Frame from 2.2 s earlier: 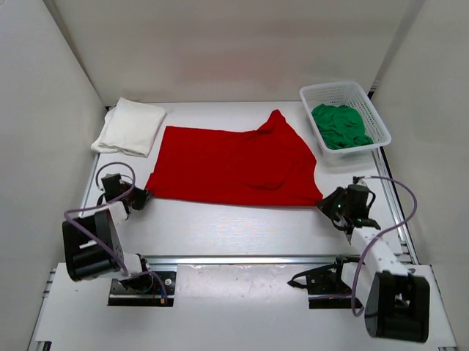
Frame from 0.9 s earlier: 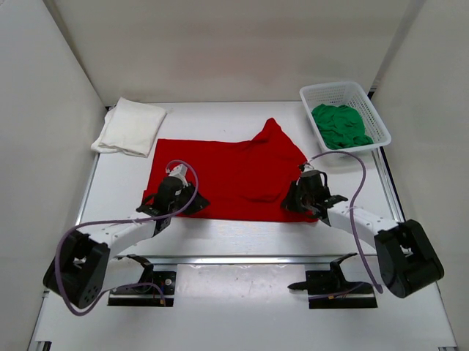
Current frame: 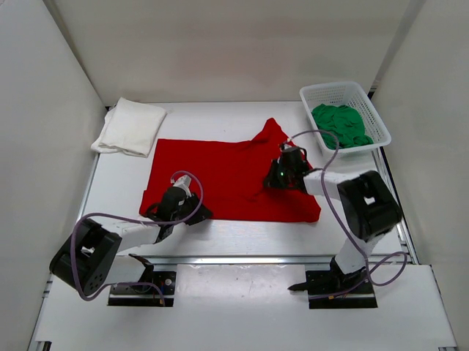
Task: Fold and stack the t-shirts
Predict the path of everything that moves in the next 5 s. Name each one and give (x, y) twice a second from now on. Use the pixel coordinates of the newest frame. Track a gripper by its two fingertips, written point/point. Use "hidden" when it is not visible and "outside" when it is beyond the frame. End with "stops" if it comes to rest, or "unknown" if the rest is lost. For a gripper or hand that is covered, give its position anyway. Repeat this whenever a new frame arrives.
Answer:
robot's left gripper: (210, 213)/(212, 213) (211, 213)/(213, 212) (227, 220)/(229, 220) (227, 220)/(229, 220) (226, 218)/(228, 218) (221, 211)/(223, 211) (202, 202)/(204, 201) (194, 205)/(196, 204) (194, 204)/(196, 204) (204, 209)/(206, 208) (205, 211)/(207, 211)
robot's right gripper: (262, 183)/(263, 184) (266, 138)/(267, 138) (267, 143)/(271, 144) (261, 137)/(264, 138) (244, 105)/(253, 108) (262, 133)/(264, 133) (272, 187)/(274, 187) (257, 186)/(258, 186) (247, 177)/(249, 177) (256, 174)/(258, 174) (252, 187)/(254, 187)

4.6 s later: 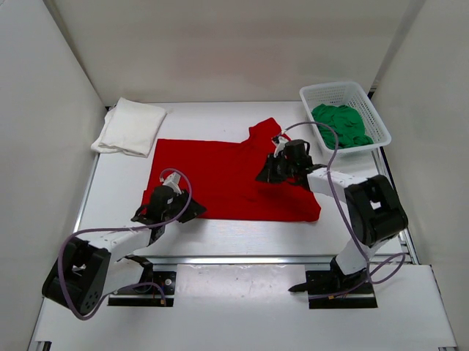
red t-shirt: (233, 178) (233, 178) (233, 178) (233, 179) (235, 183) (238, 186) (240, 189) stops
robot's left gripper: (204, 210)/(206, 209) (205, 211)/(207, 210) (214, 209)/(215, 209) (209, 213)/(210, 213) (204, 228)/(205, 228) (199, 173)/(199, 173) (165, 140)/(167, 138) (160, 150)/(166, 147) (162, 150)/(166, 148) stops
robot's right gripper: (255, 179)/(257, 179) (252, 186)/(253, 186) (262, 187)/(264, 187) (278, 209)/(279, 210) (284, 224)/(286, 225) (277, 213)/(279, 213) (269, 223)/(271, 223) (268, 222)/(270, 222) (267, 223)/(269, 223) (267, 207)/(270, 207) (275, 140)/(283, 142)

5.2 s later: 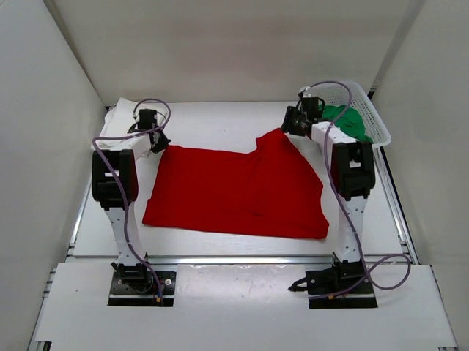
red t-shirt: (240, 189) (240, 189) (240, 189) (238, 191) (236, 197) (236, 203) stops
robot's left gripper: (165, 147)/(165, 147) (167, 150)/(167, 150) (166, 149)/(166, 149) (158, 145)/(158, 145) (153, 159)/(153, 159) (152, 173)/(152, 173) (147, 176)/(149, 172) (177, 188)/(177, 187) (183, 191)/(184, 190) (194, 191)/(195, 190) (202, 197)/(203, 196)
robot's right gripper: (280, 130)/(289, 132) (275, 127)/(283, 127) (282, 130)/(284, 130) (296, 138)/(298, 138) (306, 173)/(308, 173) (312, 196)/(314, 196) (306, 212)/(310, 213) (276, 187)/(283, 187) (268, 201)/(269, 201) (272, 203)/(278, 203) (269, 209)/(277, 208)

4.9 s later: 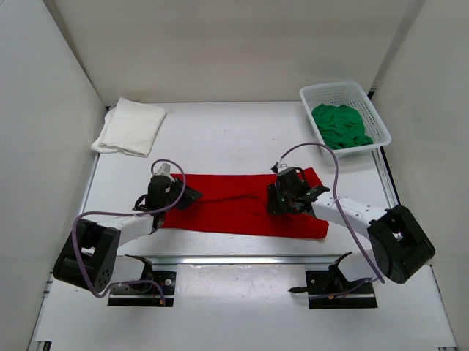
red t-shirt: (237, 204) (237, 204) (237, 204) (237, 206) (237, 206) (237, 206) (236, 205) (236, 204) (233, 198) (218, 167) (218, 164)
robot's left gripper: (201, 194)/(202, 194) (203, 197)/(204, 197) (203, 196)/(204, 196) (200, 193)/(201, 193) (208, 189)/(209, 188) (200, 181)/(201, 180) (185, 181)/(185, 180) (186, 176)/(187, 174) (215, 194)/(217, 193) (204, 202)/(207, 201) (201, 215)/(205, 213)
robot's right gripper: (268, 210)/(276, 208) (272, 207)/(275, 207) (265, 217)/(268, 216) (260, 212)/(264, 212) (277, 212)/(281, 212) (304, 182)/(310, 185) (312, 180)/(313, 181) (311, 179)/(316, 183) (279, 193)/(281, 194) (246, 133)/(248, 133) (256, 142)/(262, 140)

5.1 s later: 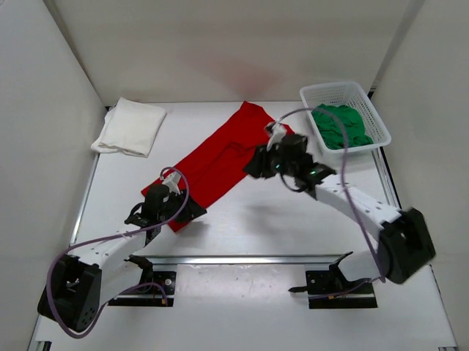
red t-shirt: (218, 163) (232, 167) (247, 172) (251, 173) (251, 173) (249, 181) (250, 175) (251, 168) (253, 160) (250, 163) (247, 167)
robot's left gripper: (201, 212)/(205, 210) (198, 204)/(202, 203) (205, 212)/(210, 211) (202, 227)/(211, 227) (213, 232)/(213, 232) (206, 235)/(206, 235) (221, 175)/(221, 175) (222, 162)/(224, 161) (225, 167)/(228, 165) (222, 199)/(224, 199) (220, 209)/(222, 208)
robot's right gripper: (243, 170)/(251, 168) (210, 194)/(217, 194) (261, 195)/(264, 196) (273, 232)/(282, 232) (267, 243)/(269, 243) (265, 249)/(267, 250) (281, 185)/(282, 185) (280, 169)/(282, 170) (278, 161)/(279, 161) (253, 181)/(254, 181) (251, 184)/(252, 184)

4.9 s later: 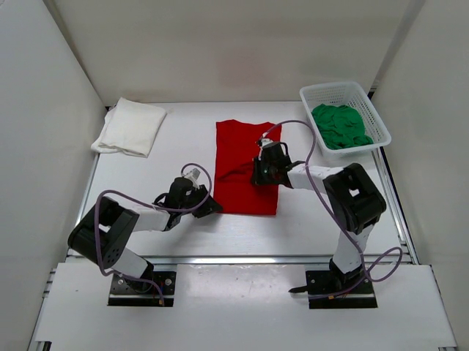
robot's left gripper: (220, 208)/(222, 208) (222, 210)/(225, 209) (218, 213)/(221, 212) (208, 206)/(211, 205) (205, 215)/(209, 214) (205, 213)/(211, 211) (210, 208)/(215, 207) (212, 208)/(212, 208) (204, 224)/(204, 224) (214, 173)/(214, 173) (216, 145)/(216, 145)
robot's right gripper: (250, 181)/(252, 181) (247, 185)/(248, 185) (247, 149)/(249, 149) (259, 174)/(260, 174) (254, 163)/(255, 163) (256, 152)/(266, 153) (270, 211)/(279, 212) (272, 212)/(273, 212) (268, 236)/(270, 236) (280, 182)/(281, 183) (279, 147)/(280, 148)

